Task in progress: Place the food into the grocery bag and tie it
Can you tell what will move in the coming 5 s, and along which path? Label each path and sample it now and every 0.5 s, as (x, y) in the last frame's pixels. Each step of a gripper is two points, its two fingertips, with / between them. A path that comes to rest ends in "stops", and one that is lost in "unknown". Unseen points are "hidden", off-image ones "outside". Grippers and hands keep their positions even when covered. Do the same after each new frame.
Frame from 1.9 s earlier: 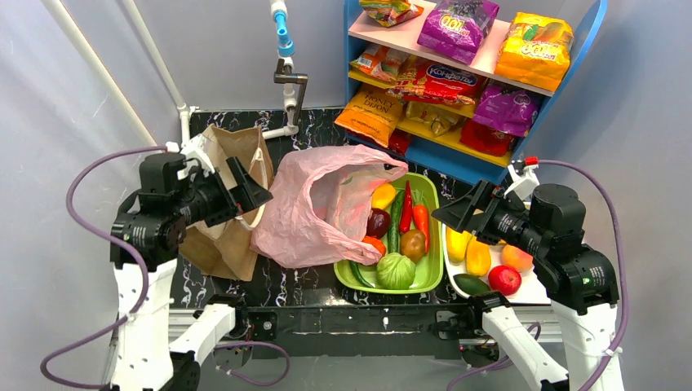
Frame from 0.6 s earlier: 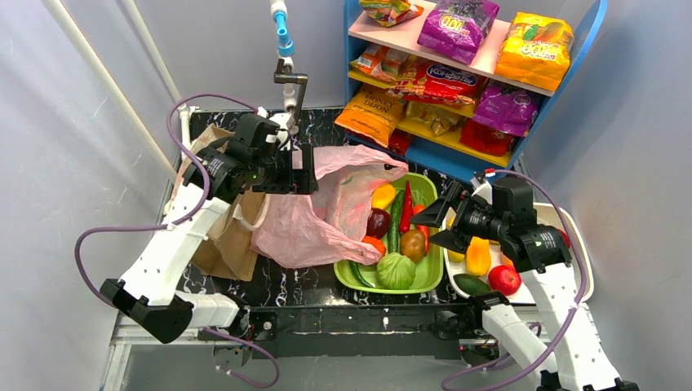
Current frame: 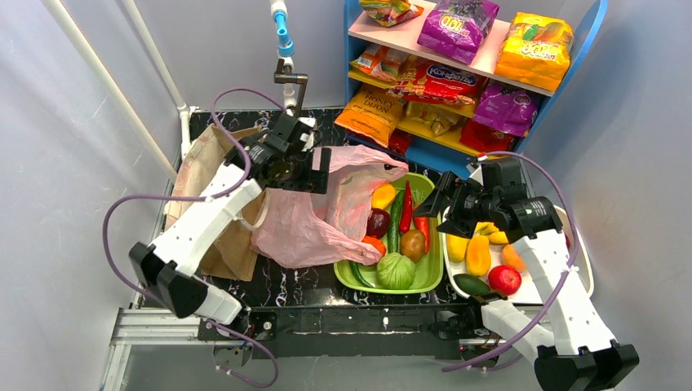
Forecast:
dark red apple: (376, 223) (376, 223) (376, 223) (376, 223) (376, 223) (376, 223) (376, 223) (386, 217) (379, 199) (345, 190) (315, 192)
robot's left gripper: (293, 185)/(324, 190) (312, 181)/(312, 181) (294, 176)/(294, 176) (282, 176)/(282, 176) (274, 174)/(274, 174) (273, 176)/(273, 176) (272, 177)/(272, 177) (279, 180)/(279, 180) (285, 181)/(285, 181) (287, 181)/(287, 181) (276, 181)/(297, 180)
robot's right gripper: (414, 212)/(437, 227) (408, 209)/(432, 221) (386, 206)/(411, 217) (375, 209)/(400, 221) (370, 216)/(393, 227) (365, 217)/(384, 226) (367, 217)/(387, 224) (384, 212)/(405, 218) (371, 190)/(389, 194) (329, 187)/(345, 188) (312, 187)/(330, 188)

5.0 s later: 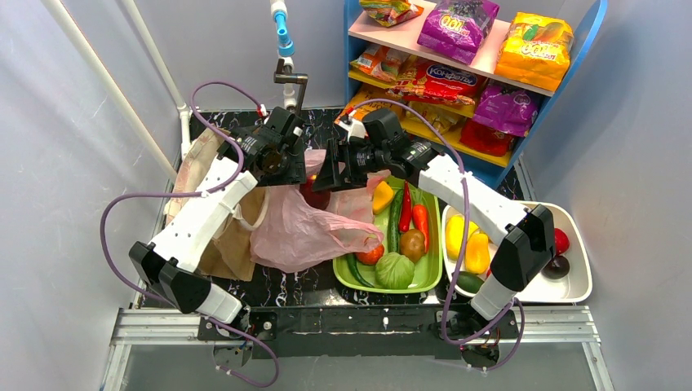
brown potato: (412, 245) (412, 245) (412, 245) (412, 245) (412, 245) (412, 245) (412, 246) (412, 246) (411, 229) (392, 208) (341, 196)
robot's left gripper: (275, 182)/(297, 181) (275, 182)/(300, 180) (289, 186)/(294, 186) stops
robot's right gripper: (312, 188)/(330, 189) (315, 192)/(335, 192) (354, 205)/(378, 199) (390, 235)/(420, 228) (407, 240)/(438, 241) (402, 236)/(431, 242) (399, 240)/(426, 245) (401, 240)/(424, 244) (401, 211)/(425, 215) (363, 189)/(383, 192) (318, 187)/(340, 189)

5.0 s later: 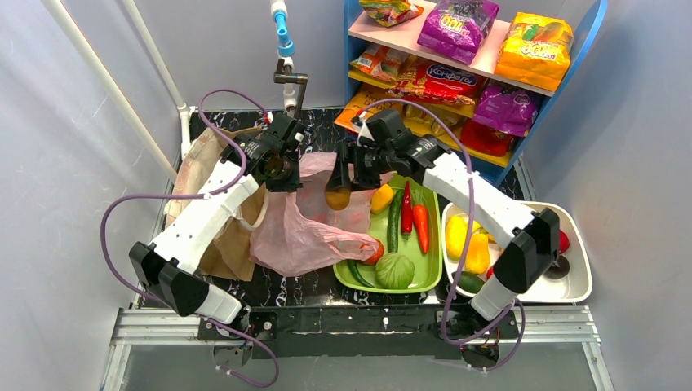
brown potato: (337, 195) (315, 222) stops
yellow mango: (456, 238) (456, 238) (456, 238) (456, 238) (456, 238) (456, 238) (456, 238) (456, 238) (457, 231) (457, 222) (454, 205)
robot's right gripper: (327, 187)/(348, 189) (310, 188)/(332, 191) (322, 184)/(348, 184) (389, 199)/(420, 197) (433, 211)/(465, 219) (446, 215)/(473, 227) (449, 224)/(473, 236) (447, 226)/(467, 237) (448, 227)/(467, 238) (451, 204)/(470, 216) (444, 185)/(461, 198)

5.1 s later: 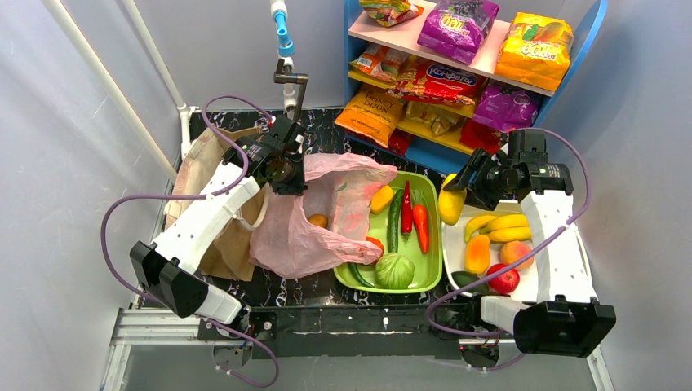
yellow mango: (452, 200) (412, 184) hidden hidden hidden hidden hidden hidden hidden hidden hidden
robot's right gripper: (446, 188)/(463, 201) (409, 173)/(425, 183) (349, 177)/(366, 182) (322, 192)/(341, 194) (309, 194)/(332, 196) (332, 189)/(358, 187) (403, 198)/(431, 203) (447, 213)/(478, 224) (465, 236)/(496, 250) (464, 243)/(492, 257) (468, 247)/(482, 255)

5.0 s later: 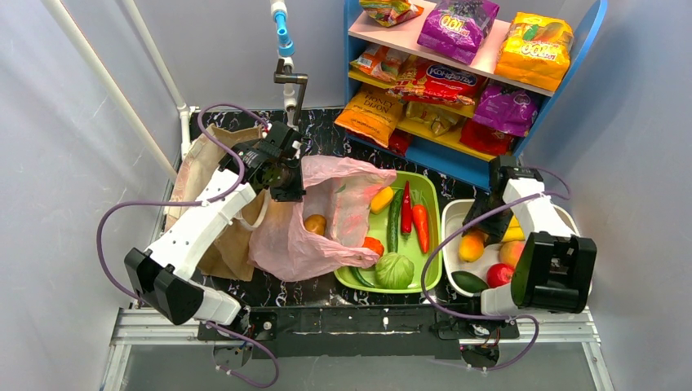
orange mango: (471, 243) (462, 209) (425, 189) (369, 182) (335, 196) (322, 209) (315, 212) (311, 208) (308, 203) (308, 203) (313, 200)
robot's right gripper: (466, 235)/(483, 244) (457, 199)/(473, 210) (415, 182)/(430, 190) (352, 176)/(367, 180) (327, 193)/(343, 195) (318, 203)/(339, 205) (311, 204)/(335, 204) (353, 178)/(379, 170) (375, 183)/(401, 169) (370, 177)/(388, 167) (374, 175)/(375, 174)

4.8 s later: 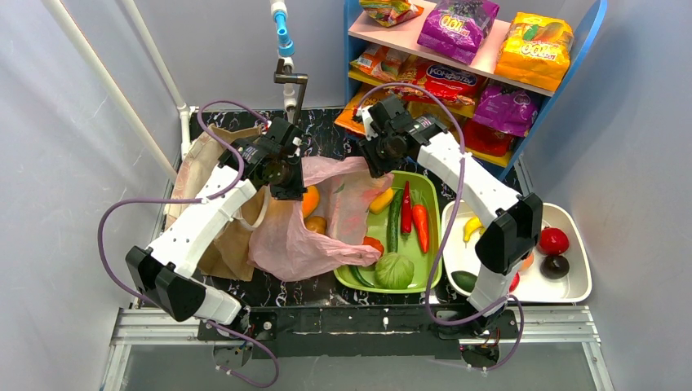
pink plastic bag: (315, 218) (318, 208) (320, 199) (320, 207) (321, 210) (322, 210) (322, 209) (322, 207) (318, 198) (304, 206) (296, 224)
yellow mango: hidden hidden hidden (316, 190) (315, 191) (316, 191) (317, 190) hidden (319, 189) hidden (294, 242)
orange mango: (308, 203) (321, 194) (333, 187) (331, 193) (331, 193) (331, 193) (330, 193) (331, 192) (331, 191) (322, 205) (317, 226)
robot's left gripper: (301, 197)/(301, 197) (301, 190)/(301, 190) (311, 152)/(311, 152) (297, 151)/(320, 149) (290, 190)/(321, 192) (319, 237)/(346, 232) (332, 257)/(359, 248) (345, 255)/(364, 244) (361, 233)/(361, 233) (326, 196)/(326, 196) (276, 171)/(276, 171)
robot's right gripper: (372, 175)/(382, 169) (374, 177)/(374, 177) (379, 186)/(379, 186) (373, 191)/(373, 191) (381, 208)/(381, 208) (379, 207)/(379, 207) (375, 205)/(375, 205) (373, 202)/(373, 202) (373, 200)/(373, 200) (371, 176)/(371, 176) (357, 175)/(357, 175)

